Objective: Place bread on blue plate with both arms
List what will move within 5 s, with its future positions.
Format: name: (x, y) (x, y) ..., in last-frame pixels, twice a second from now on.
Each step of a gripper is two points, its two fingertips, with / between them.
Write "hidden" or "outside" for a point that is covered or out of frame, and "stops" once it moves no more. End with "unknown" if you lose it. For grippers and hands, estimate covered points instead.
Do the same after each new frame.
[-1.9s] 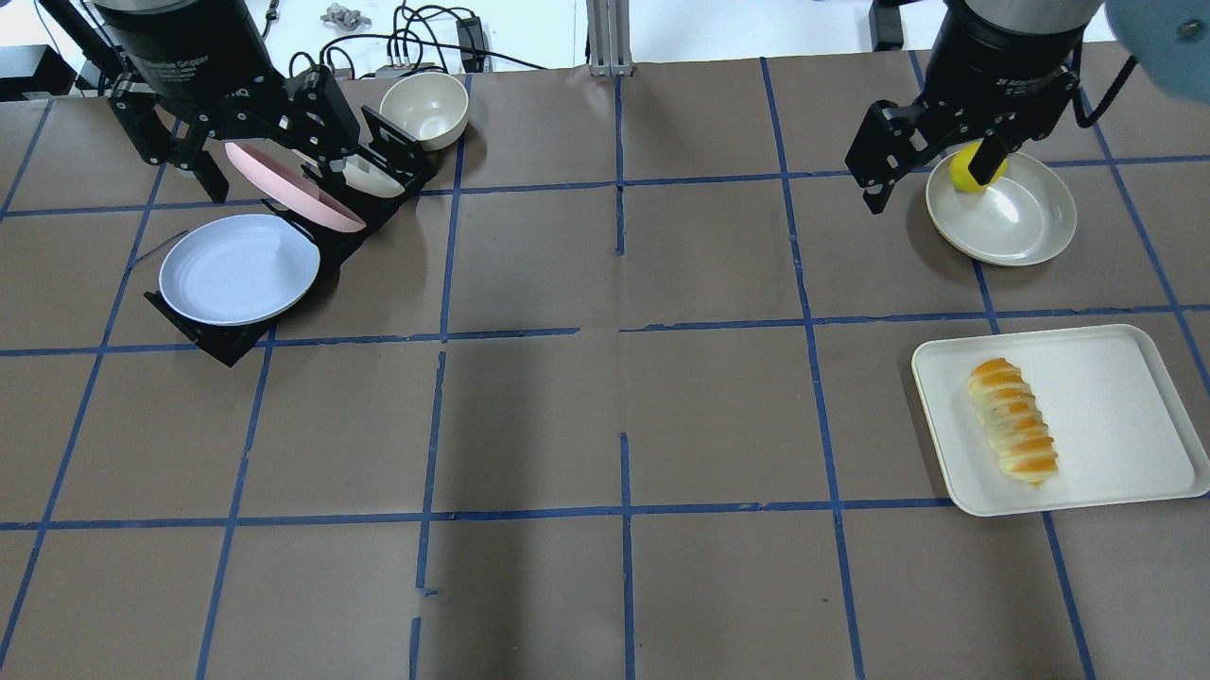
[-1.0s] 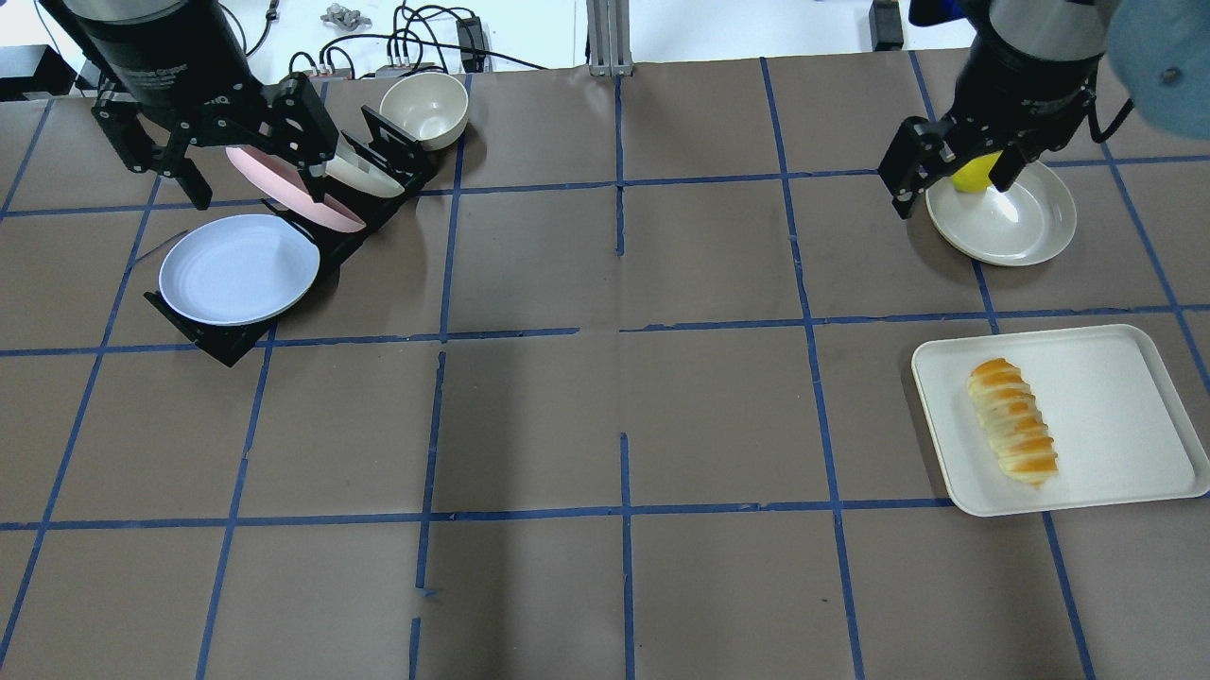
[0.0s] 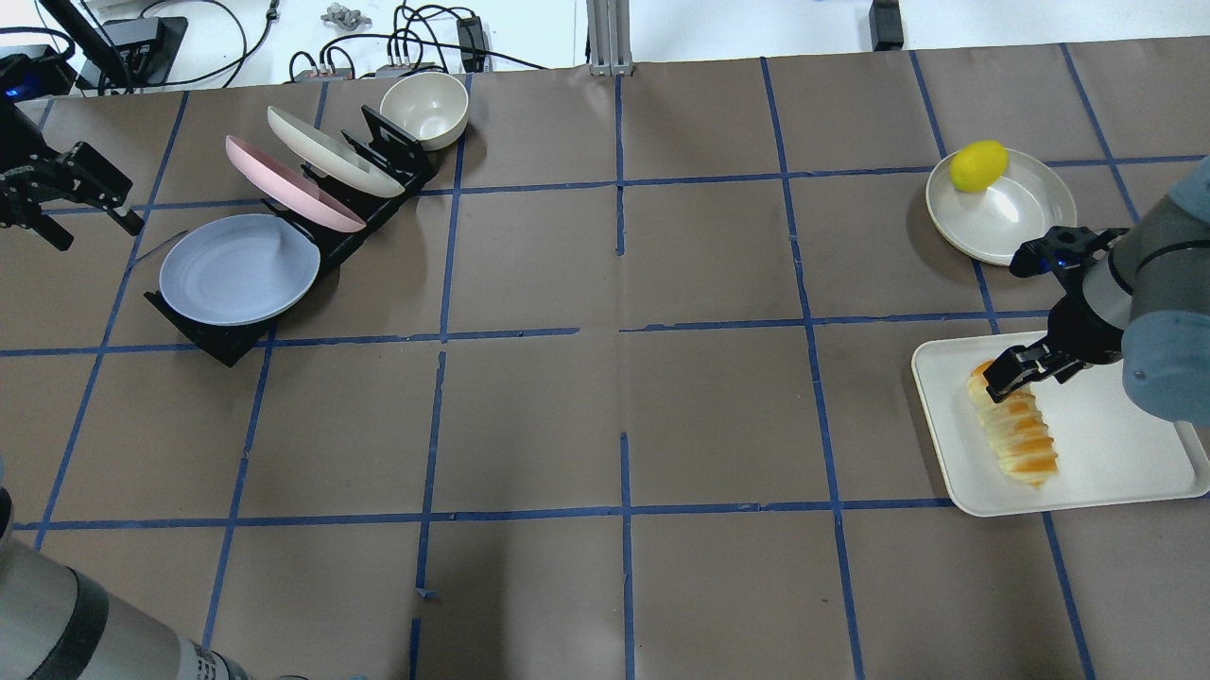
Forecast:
blue plate: (238, 268) (238, 268) (238, 268) (237, 267) (227, 264) (208, 272) (209, 286) (333, 291) (410, 295) (512, 310) (529, 315)
golden striped bread: (1011, 421) (1011, 421) (1014, 422) (1014, 424) (1014, 424) (1016, 421) (1021, 413) (1025, 340) (948, 311) (874, 282) (870, 277)
robot's left gripper: (75, 240)/(141, 227) (124, 253)/(178, 242) (161, 264)/(206, 254) (187, 260)/(196, 258) (173, 247)/(176, 246) (142, 252)/(146, 251) (159, 273)/(163, 272) (264, 269)/(268, 269) (371, 268)/(375, 268) (448, 279)/(452, 279) (462, 283)/(467, 284)
robot's right gripper: (994, 392)/(1056, 375) (992, 402)/(1050, 390) (992, 410)/(1051, 400) (989, 416)/(1049, 408) (977, 421)/(1032, 415) (984, 415)/(1030, 409) (1012, 398)/(1020, 397) (1014, 330)/(1022, 329) (900, 276)/(911, 275) (859, 256)/(870, 255) (858, 254)/(869, 253)

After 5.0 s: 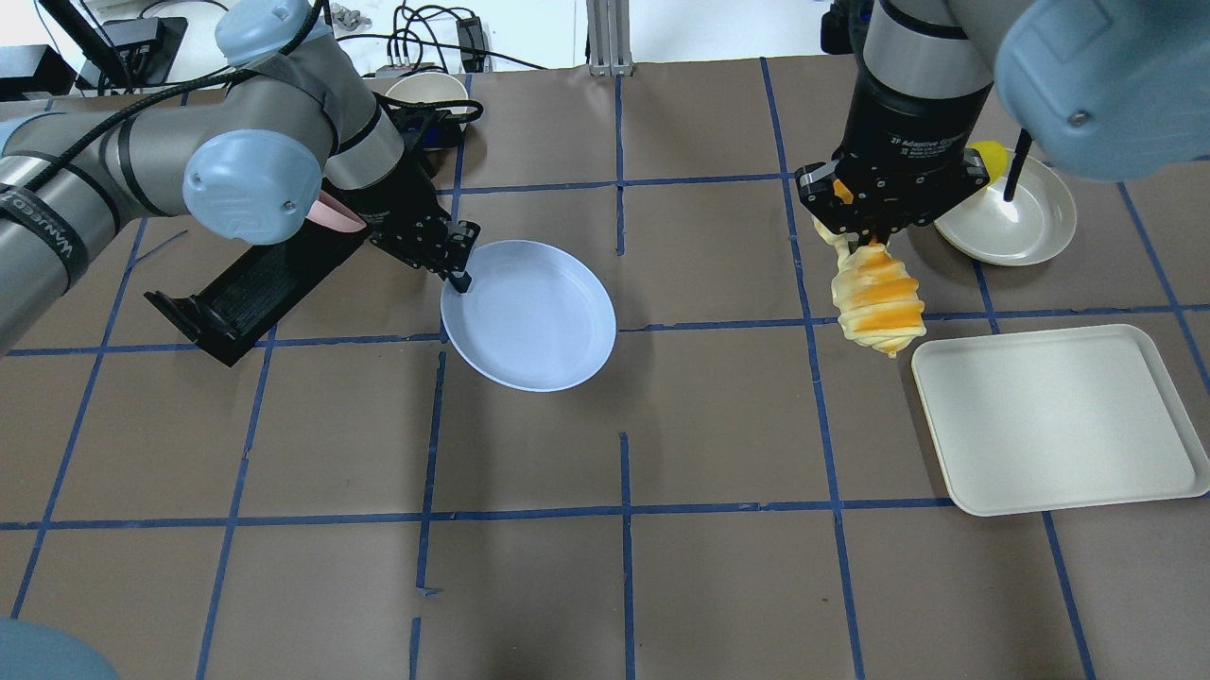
blue plate: (529, 315) (529, 312) (528, 310) (554, 305) (600, 306) (620, 321) stops
golden striped bread: (870, 278) (875, 273) (877, 272) (878, 273) (878, 276) (877, 278) (873, 275) (764, 283) (674, 294) (652, 297) (638, 301)
robot's left gripper: (462, 284)/(467, 284) (462, 277)/(466, 277) (461, 279)/(465, 280) (483, 281)/(488, 281) (542, 275)/(546, 275) (551, 290)/(562, 291) (515, 271)/(567, 275) (458, 264)/(523, 272) (397, 251)/(474, 262) (358, 233)/(444, 242) (260, 235)/(356, 234)
robot's right gripper: (857, 255)/(868, 254) (864, 247)/(876, 246) (865, 249)/(876, 248) (866, 251)/(877, 250) (866, 252)/(877, 251) (865, 255)/(876, 254) (852, 249)/(863, 248) (741, 250)/(750, 249) (664, 270)/(672, 269) (645, 272)/(652, 271) (631, 276)/(638, 275)

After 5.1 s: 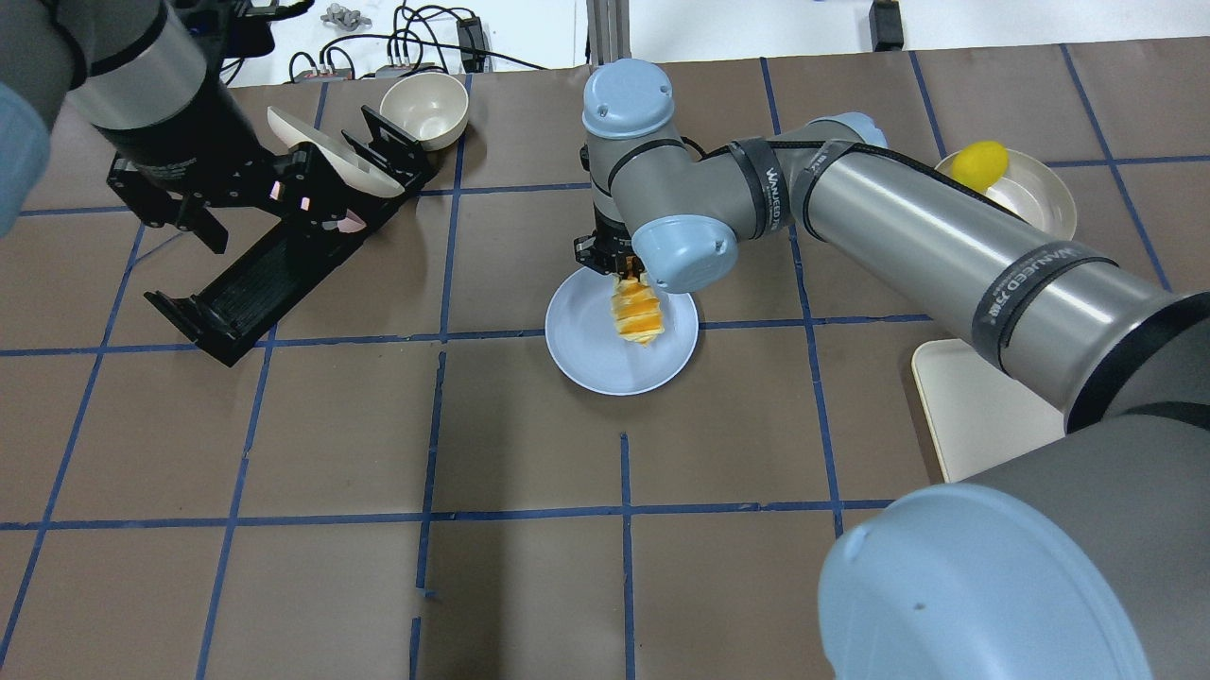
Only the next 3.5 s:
robot's left gripper: (242, 241)/(340, 238) (245, 260)/(345, 247) (251, 262)/(350, 248) (251, 263)/(350, 249) (245, 264)/(345, 250) (245, 264)/(345, 250) (247, 259)/(346, 242) (255, 257)/(357, 248)
robot's right gripper: (630, 277)/(637, 276) (608, 284)/(646, 279) (594, 278)/(662, 269) (655, 221)/(730, 218) (781, 155)/(865, 166) (826, 218)/(921, 237) (830, 229)/(930, 234) (832, 227)/(932, 233)

